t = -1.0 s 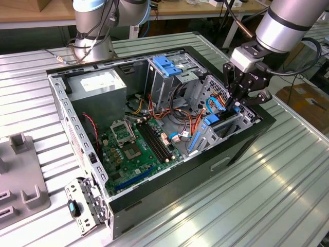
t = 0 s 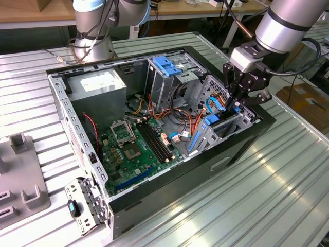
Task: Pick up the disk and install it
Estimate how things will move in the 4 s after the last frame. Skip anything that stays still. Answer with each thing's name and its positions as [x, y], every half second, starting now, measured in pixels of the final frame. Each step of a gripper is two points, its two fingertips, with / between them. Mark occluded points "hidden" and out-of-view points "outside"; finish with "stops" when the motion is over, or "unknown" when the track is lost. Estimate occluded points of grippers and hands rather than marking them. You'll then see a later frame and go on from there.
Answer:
gripper: [229, 105]/[231, 106] [229, 105]/[230, 107] [228, 106]/[230, 108] [228, 107]/[230, 108] [228, 107]/[230, 108] [226, 105]/[232, 110] [228, 101]/[234, 107] [230, 98]/[236, 103] [229, 98]/[235, 104]

